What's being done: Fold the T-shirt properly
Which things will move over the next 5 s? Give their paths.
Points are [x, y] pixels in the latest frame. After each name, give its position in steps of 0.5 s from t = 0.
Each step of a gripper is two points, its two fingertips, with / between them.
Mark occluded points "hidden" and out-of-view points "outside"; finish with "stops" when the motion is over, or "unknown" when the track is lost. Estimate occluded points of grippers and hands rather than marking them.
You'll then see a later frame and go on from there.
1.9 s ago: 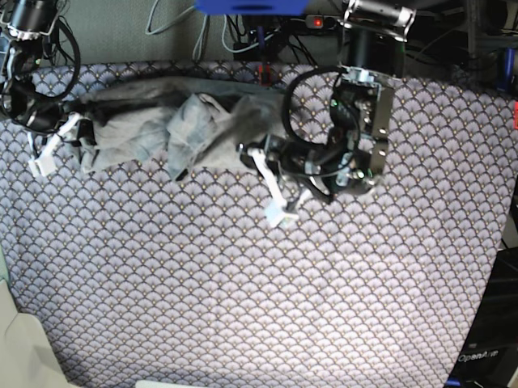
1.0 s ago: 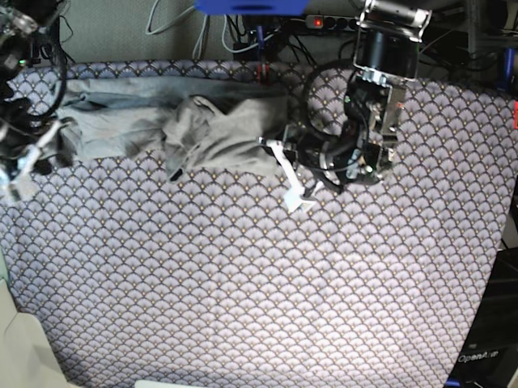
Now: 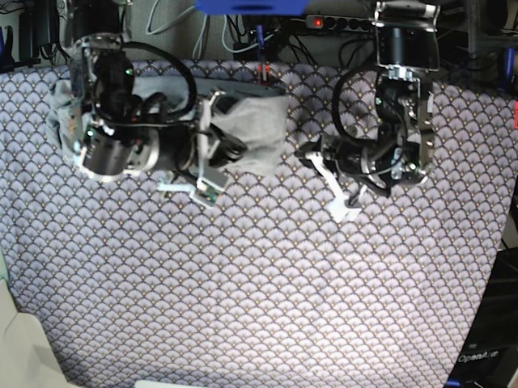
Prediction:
robot's left gripper: [301, 157]/[301, 157] [303, 156]/[303, 156] [303, 163]/[303, 163] [303, 161]/[303, 161] [303, 161]/[303, 161] [303, 161]/[303, 161] [337, 168]/[337, 168] [351, 167]/[351, 167] [354, 168]/[354, 168] [355, 172]/[355, 172] [355, 172]/[355, 172]
robot's right gripper: [242, 148]/[240, 151] [197, 114]/[195, 117] [127, 138]/[125, 140] [239, 137]/[237, 141] [212, 108]/[210, 111] [136, 133]/[133, 135] [57, 147]/[46, 153] [67, 127]/[46, 132] [60, 125]/[41, 126] [73, 124]/[54, 123] [73, 125]/[71, 125]

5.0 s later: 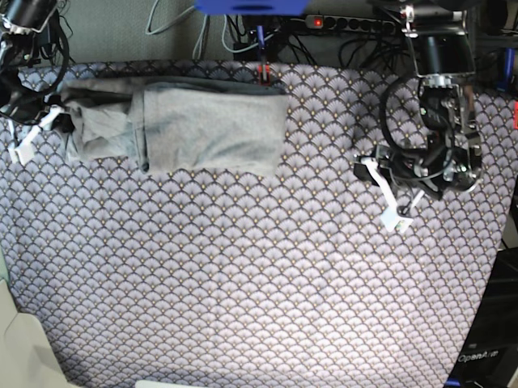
grey T-shirt: [178, 124] [180, 130] [193, 131] [207, 131] [217, 134] [225, 137] [232, 141] [228, 133] [236, 128] [240, 127] [240, 128]
robot's right gripper: [73, 125]/[71, 125] [81, 162]/[78, 163] [175, 163]/[171, 165] [213, 134]/[210, 136] [269, 146]/[267, 149] [281, 176]/[278, 179] [290, 190]/[288, 193] [268, 148]/[266, 150] [294, 102]/[286, 114] [302, 125]/[289, 141] [276, 129]/[262, 149]

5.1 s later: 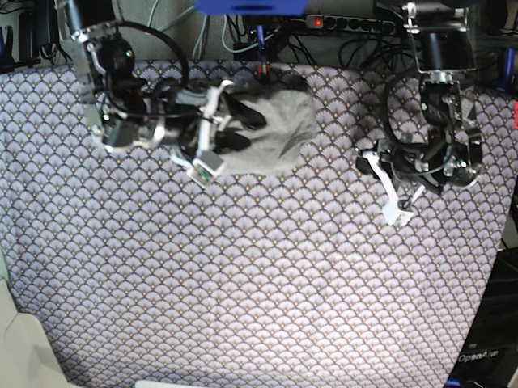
grey T-shirt: [240, 128] [226, 127] [226, 127] [221, 129] [218, 129] [217, 128] [218, 127] [218, 127] [219, 127] [223, 125] [225, 124]
robot's left gripper: [357, 165]/[357, 165] [341, 206]/[341, 206] [312, 240]/[312, 240] [238, 195]/[238, 194] [243, 186]/[242, 186] [241, 185]/[241, 185] [248, 169]/[248, 169] [254, 168]/[254, 168] stops
robot's right gripper: [261, 123]/[248, 142] [215, 127]/[206, 139] [237, 121]/[228, 134] [201, 159]/[197, 164] [246, 121]/[244, 126] [271, 77]/[269, 81] [294, 56]/[293, 60] [246, 115]/[244, 120] [168, 157]/[167, 159] [191, 121]/[190, 123] [207, 111]/[206, 112]

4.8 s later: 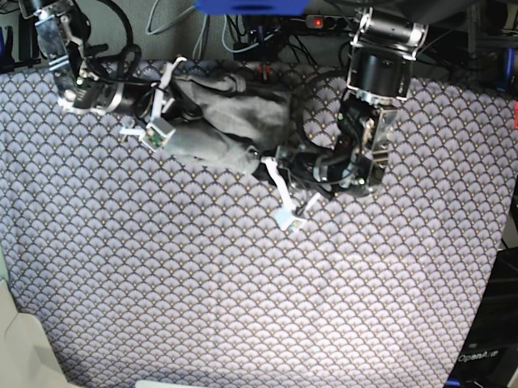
grey T-shirt: [226, 123] [223, 124] [221, 124] [225, 125] [230, 127] [236, 129] [232, 131] [229, 133] [226, 135] [227, 143] [227, 143]
robot's left gripper: [255, 170]/[255, 170] [265, 187]/[265, 187] [287, 160]/[287, 160] [268, 166]/[268, 166] [254, 173]/[254, 173] [253, 235]/[253, 235] [316, 175]/[316, 175] [302, 153]/[301, 153] [272, 179]/[272, 179] [261, 217]/[260, 217] [300, 193]/[300, 193]
robot's right gripper: [201, 111]/[200, 113] [197, 115]/[196, 117] [159, 136]/[158, 138] [139, 116]/[138, 118] [177, 88]/[176, 89] [222, 68]/[221, 70] [187, 74]/[187, 75] [152, 113]/[151, 114] [174, 113]/[173, 115] [191, 96]/[190, 97] [155, 118]/[153, 119]

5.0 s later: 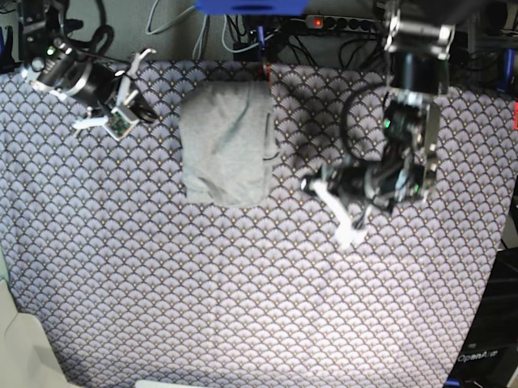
robot's left gripper: [300, 193]/[300, 193] [344, 151]/[343, 151] [340, 158]/[339, 158] [338, 163]/[338, 163] [339, 166]/[339, 166] [339, 166]/[339, 166] [338, 165]/[338, 165] [338, 168]/[338, 168] [343, 204]/[343, 204] [409, 158]/[409, 158] [409, 75]/[409, 75]
robot's right gripper: [155, 118]/[153, 119] [177, 130]/[176, 132] [204, 120]/[203, 121] [208, 114]/[207, 115] [211, 123]/[209, 125] [254, 114]/[253, 116] [254, 125]/[253, 126] [258, 121]/[257, 123] [233, 107]/[232, 109] [147, 70]/[146, 71] [109, 15]/[108, 15]

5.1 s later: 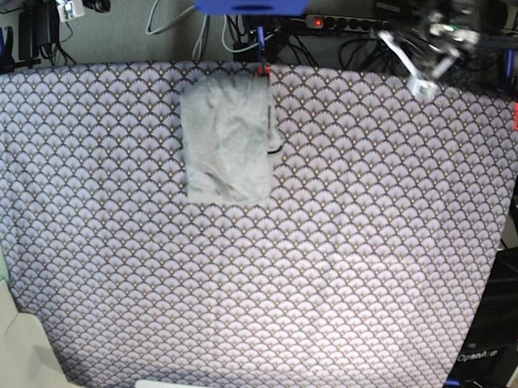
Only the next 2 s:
robot's left gripper: [396, 59]/[395, 59] [355, 17]/[355, 17] outside [336, 16]/[336, 16] [349, 29]/[349, 29]
robot's right gripper: [110, 9]/[109, 10] [118, 3]/[117, 3] outside [134, 4]/[133, 4] [140, 10]/[139, 10]

